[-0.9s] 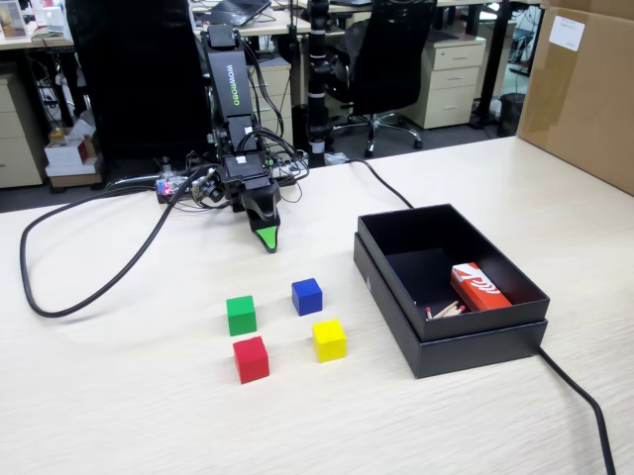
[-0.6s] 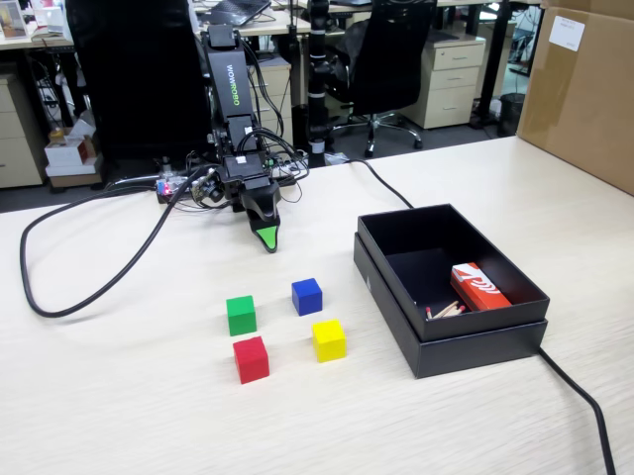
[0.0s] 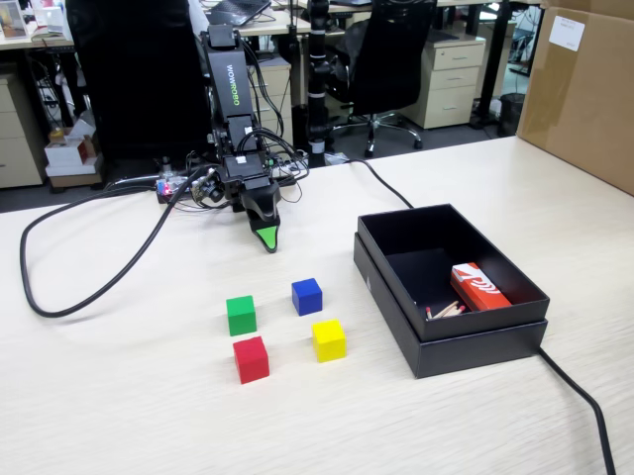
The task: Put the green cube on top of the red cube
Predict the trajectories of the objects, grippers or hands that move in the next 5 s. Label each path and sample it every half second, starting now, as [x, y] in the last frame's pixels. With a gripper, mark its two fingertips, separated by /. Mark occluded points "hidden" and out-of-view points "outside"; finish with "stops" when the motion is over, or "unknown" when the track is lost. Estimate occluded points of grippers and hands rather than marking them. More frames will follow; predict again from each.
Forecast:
black robot gripper: [271, 250]/[270, 251] [271, 250]/[270, 251] [271, 250]/[270, 251] [271, 250]/[270, 251] [271, 250]/[270, 251] [271, 250]/[270, 251] [271, 233]/[269, 251] [263, 234]/[258, 232] [251, 279]/[248, 270] [242, 317]/[241, 301] [241, 322]/[240, 304]

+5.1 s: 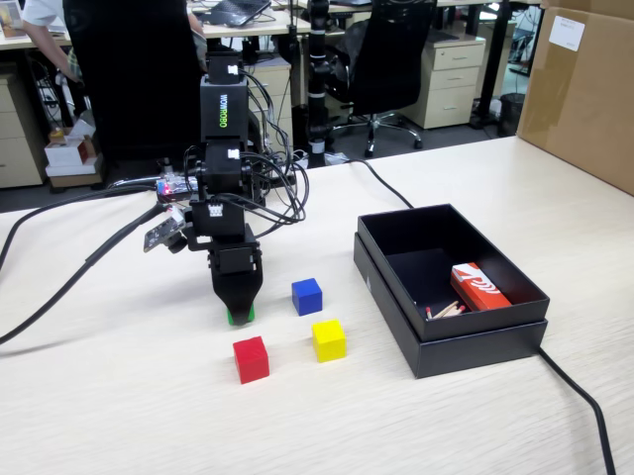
green cube: [240, 307] [237, 277] [243, 323] [246, 327] [247, 333] [248, 338] stops
black robot gripper: [241, 324]/[240, 305] [237, 296]/[237, 274] [242, 341]/[242, 318] [245, 347]/[245, 322] [248, 350]/[246, 324] [254, 325]/[250, 310] [269, 264]/[259, 267] [280, 228]/[270, 240] [274, 229]/[274, 250] [274, 245]/[274, 250] [273, 248]/[272, 249]

